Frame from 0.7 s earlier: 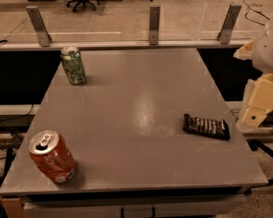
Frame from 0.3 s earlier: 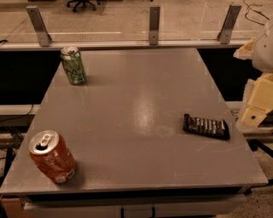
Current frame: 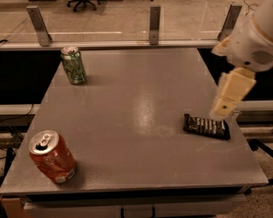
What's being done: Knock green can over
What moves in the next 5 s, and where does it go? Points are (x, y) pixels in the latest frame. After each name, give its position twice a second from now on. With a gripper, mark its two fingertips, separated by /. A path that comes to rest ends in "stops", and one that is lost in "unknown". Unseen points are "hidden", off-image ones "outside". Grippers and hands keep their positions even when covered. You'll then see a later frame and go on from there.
green can: (73, 66) (73, 66) (73, 66) (73, 66) (73, 66) (73, 66) (73, 66) (72, 66) (73, 65) (79, 61) (94, 54)
robot gripper: (215, 117)/(213, 51) (164, 95)/(169, 39) (133, 81)/(144, 30) (120, 75)/(134, 24) (102, 76)/(120, 31) (81, 79)/(103, 39) (70, 79)/(91, 44) (58, 80)/(79, 49) (59, 75)/(73, 54) (69, 68)/(76, 54) (84, 63)/(90, 49)

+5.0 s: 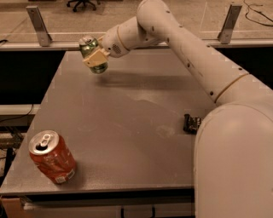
green can: (94, 54) (101, 64) (105, 67) (112, 62) (131, 47) (131, 49) (130, 57) (128, 69) (123, 83) (122, 92) (120, 95)
robot gripper: (84, 63)/(90, 49) (95, 74)/(98, 59) (99, 78)/(102, 62) (107, 73)/(108, 58) (127, 59)/(126, 44) (129, 62)/(127, 46) (130, 70)/(127, 53) (128, 82)/(125, 64) (124, 95)/(121, 77) (126, 107)/(116, 82) (130, 112)/(110, 72)

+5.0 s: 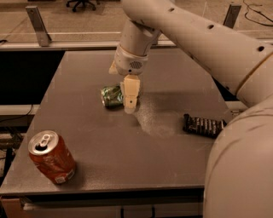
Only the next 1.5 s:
robot gripper: (130, 112)/(110, 72) (136, 105)/(122, 65) (149, 90)/(145, 47) (161, 77)/(163, 30)

